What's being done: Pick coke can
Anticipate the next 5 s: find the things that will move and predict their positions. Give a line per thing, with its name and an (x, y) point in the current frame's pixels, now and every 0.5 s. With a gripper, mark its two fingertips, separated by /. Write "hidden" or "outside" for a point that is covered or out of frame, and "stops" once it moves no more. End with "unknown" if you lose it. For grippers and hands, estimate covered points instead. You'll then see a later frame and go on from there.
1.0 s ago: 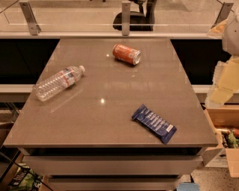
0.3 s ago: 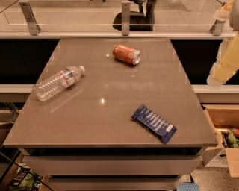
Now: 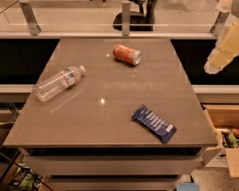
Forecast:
yellow-fingered gripper: (209, 72)/(217, 7) (201, 57)/(217, 2) (192, 45)/(213, 0) (179, 36)/(202, 0) (174, 34)/(198, 0) (166, 39)/(191, 0) (155, 47)/(180, 4) (144, 53)/(166, 17) (133, 59)/(152, 28) (127, 62)/(145, 35) (122, 64)/(140, 39)

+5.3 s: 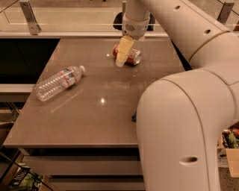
red coke can: (127, 54) (126, 55) (125, 56) (123, 56) (122, 56) (122, 56) (122, 55) (127, 52) (130, 46) (132, 38) (134, 28)
yellow-fingered gripper: (119, 65)/(137, 42) (119, 64)/(134, 46) (120, 63)/(131, 49) (120, 62)/(128, 52) (120, 61)/(127, 52) (119, 60)/(126, 52) (120, 60)/(127, 51) (124, 58)/(130, 48) (128, 52)/(133, 42) (131, 43)/(136, 34) (133, 34)/(138, 23)

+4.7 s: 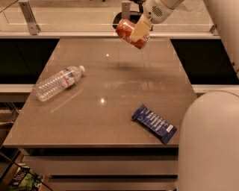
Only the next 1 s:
red coke can: (133, 34) (134, 24) (133, 13)
yellow-fingered gripper: (132, 40)/(137, 30) (133, 30)/(138, 20) (133, 19)/(138, 9)

